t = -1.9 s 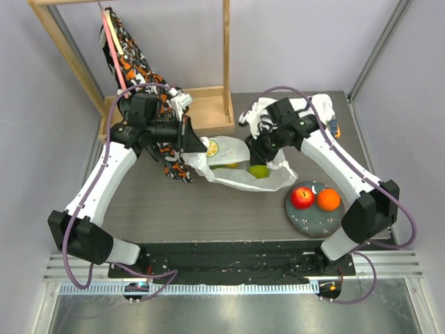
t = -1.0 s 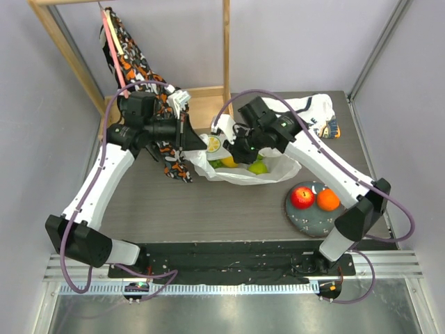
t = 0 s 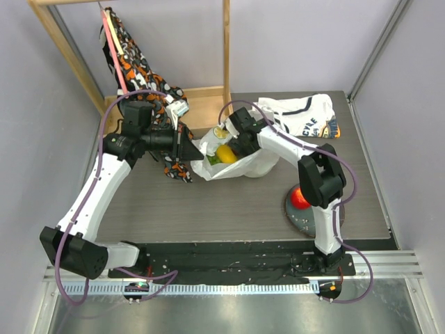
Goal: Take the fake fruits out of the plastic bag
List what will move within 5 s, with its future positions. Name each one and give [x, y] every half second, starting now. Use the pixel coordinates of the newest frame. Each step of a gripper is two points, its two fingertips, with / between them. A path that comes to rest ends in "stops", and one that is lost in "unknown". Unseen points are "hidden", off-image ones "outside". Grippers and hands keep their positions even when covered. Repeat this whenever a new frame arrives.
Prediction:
white plastic bag: [235, 148] [237, 139] [237, 141] [236, 143] [235, 145] [237, 150] [237, 159] [231, 163] [234, 157] [238, 151] [243, 150]
robot's left gripper: [204, 156]/[204, 156] [205, 156]/[205, 156] [206, 149]/[206, 149] [207, 145]/[207, 145] [207, 157]/[207, 157] [206, 157]/[206, 157] [209, 159]/[209, 159] [202, 180]/[202, 180] [207, 172]/[207, 172] [210, 161]/[210, 161] [211, 158]/[211, 158]
robot's right gripper: [250, 156]/[261, 141] [252, 144]/[259, 135] [250, 136]/[254, 131] [253, 151]/[257, 145] [242, 135]/[247, 129] [266, 178]/[267, 176] [258, 160]/[264, 151] [254, 167]/[268, 151] [253, 155]/[262, 145] [250, 159]/[258, 146] [304, 215]/[302, 198]

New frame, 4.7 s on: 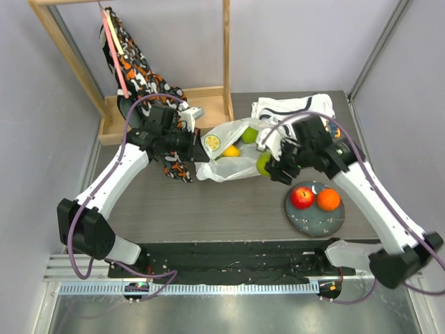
white plastic bag: [240, 150] [244, 150] [245, 150] [246, 150] [244, 151] [236, 153] [233, 155] [231, 157] [232, 159] [241, 154] [243, 153]
green pear: [266, 164] hidden [322, 221] [323, 220] [321, 220] [321, 220] [321, 220] stops
yellow mango: [229, 150] [229, 150] [229, 150] [229, 150] [229, 150] [229, 151] [230, 152] [231, 153] [229, 150] [279, 146] [336, 185]
robot's left gripper: [210, 159]/[210, 159] [211, 158]/[211, 158] [211, 158]/[211, 158] [211, 158]/[211, 158] [213, 160]/[213, 160] [205, 170]/[205, 170] [202, 171]/[202, 171] [202, 172]/[202, 172] [202, 171]/[202, 171] [205, 161]/[205, 161] [208, 155]/[208, 155]
robot's right gripper: [272, 177]/[277, 161] [311, 220]/[306, 204] [323, 227]/[315, 210] [320, 208]/[313, 188] [270, 149]/[271, 143] [245, 182]/[245, 182] [233, 159]/[241, 148] [222, 157]/[231, 147] [224, 155]/[233, 145] [258, 170]/[264, 158] [343, 187]/[359, 186]

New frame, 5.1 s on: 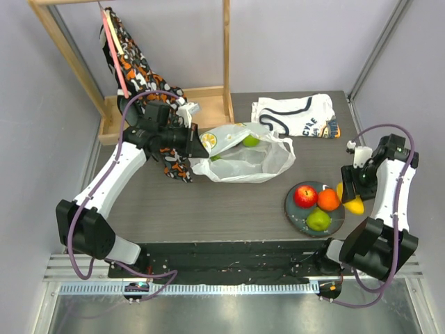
white plastic bag: [243, 153] [243, 155] [243, 155] [242, 155] [238, 153] [238, 160] [239, 157] [241, 153] [243, 148] [242, 151] [245, 169]
yellow mango: [350, 198] [345, 207] [340, 209] [337, 212] stops
dark purple plum: hidden hidden hidden hidden hidden [235, 149] [237, 147] [238, 145] hidden hidden [243, 163]
bunch of green grapes: [216, 157] [216, 157] [216, 157] [215, 157] [215, 157] [214, 161] [219, 160] [222, 158] [221, 156] [221, 157] [222, 166]
red apple: [305, 197] [301, 199] [301, 206] [301, 211] stops
orange: [328, 200] [323, 198] [319, 198] stops
robot's left gripper: [208, 154]/[208, 154] [207, 162]/[207, 162] [206, 163]/[206, 163] [206, 163]/[206, 163] [207, 157]/[207, 157] [202, 162]/[202, 162] [206, 166]/[206, 166] [210, 166]/[210, 166] [212, 161]/[212, 161] [212, 159]/[212, 159] [210, 163]/[210, 163]
robot's right gripper: [344, 201]/[359, 200] [340, 207]/[354, 207] [331, 211]/[346, 211] [333, 147]/[355, 135] [252, 157]/[256, 149] [256, 194]/[261, 185] [256, 164]/[270, 153] [246, 147]/[261, 137] [251, 137]/[254, 134] [262, 184]/[266, 179] [260, 164]/[271, 156]

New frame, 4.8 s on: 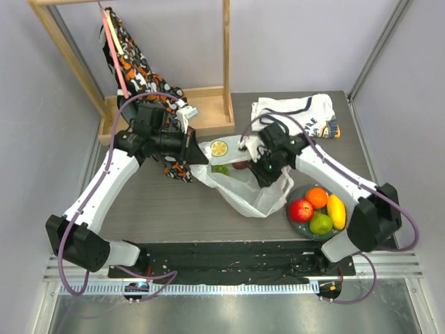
white plastic bag: [243, 175] [247, 163] [244, 164] [251, 161] [249, 161] [247, 161] [247, 161] [247, 161] [247, 161] [247, 160] [244, 163]
green apple: hidden [264, 166] [265, 165] [258, 148] [297, 186] [318, 202] [314, 190] [306, 190] [302, 197] stops
bunch of green grapes: [220, 168] [225, 164] [226, 164] stops
robot's right gripper: [261, 186]/[265, 180] [257, 163]/[272, 153] [257, 166]/[269, 156] [245, 147]/[255, 134] [289, 187]/[294, 167] [308, 214]/[315, 197] [300, 194]/[308, 178] [289, 184]/[298, 171] [290, 199]/[299, 187] [288, 191]/[300, 175] [263, 172]/[270, 158]

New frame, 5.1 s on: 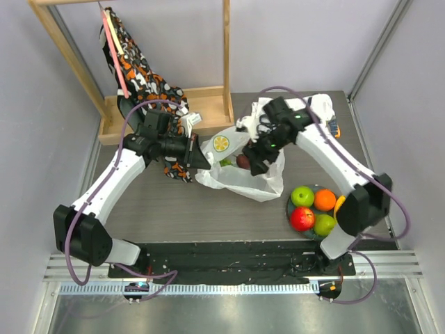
dark purple plum: [244, 161] hidden [245, 158] [245, 159] [245, 159] [245, 157] hidden hidden [320, 206] stops
robot's left gripper: [211, 166]/[211, 166] [208, 166]/[208, 166] [206, 165]/[206, 165] [206, 165]/[206, 165] [206, 164]/[206, 164] [207, 166]/[207, 166] [208, 164]/[208, 164] [209, 163]/[209, 163] [209, 163]/[209, 163] [207, 164]/[207, 164] [190, 177]/[190, 177]
robot's right gripper: [253, 174]/[260, 160] [241, 161]/[253, 151] [266, 149]/[283, 133] [238, 154]/[246, 141] [238, 160]/[248, 147] [241, 161]/[248, 152] [261, 161]/[267, 148] [314, 212]/[320, 199] [318, 219]/[326, 198] [261, 162]/[268, 143] [228, 164]/[234, 160]

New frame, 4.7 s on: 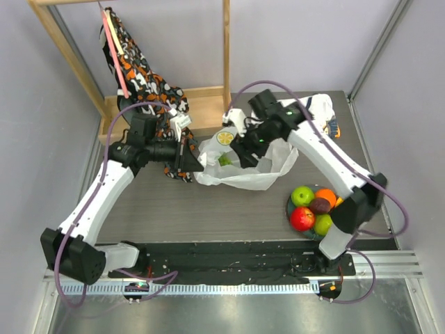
white plastic bag: [245, 159] [233, 164] [223, 164] [219, 162] [218, 166] [238, 187] [238, 190] [240, 185] [243, 180] [244, 172] [244, 167]
bunch of green grapes: [224, 159] [219, 158] [207, 157] [205, 154] [207, 155] [232, 180] [230, 176] [231, 178] [232, 180] [243, 161] [280, 143]
robot's left gripper: [203, 168]/[203, 168] [187, 177]/[187, 177] [186, 178]/[186, 178] [185, 178]/[185, 178] [185, 176]/[185, 176] [186, 175]/[186, 175] [187, 175]/[187, 175] [187, 173]/[187, 173] [188, 165]/[188, 165] [192, 142]/[192, 142] [192, 145]/[192, 145]
robot's right gripper: [243, 166]/[249, 153] [219, 160]/[227, 155] [208, 166]/[217, 159] [206, 164]/[209, 161] [208, 154]/[209, 153] [224, 178]/[231, 171] [224, 172]/[230, 167] [232, 176]/[234, 174] [236, 164]/[236, 164] [224, 167]/[224, 167] [292, 128]/[293, 128]

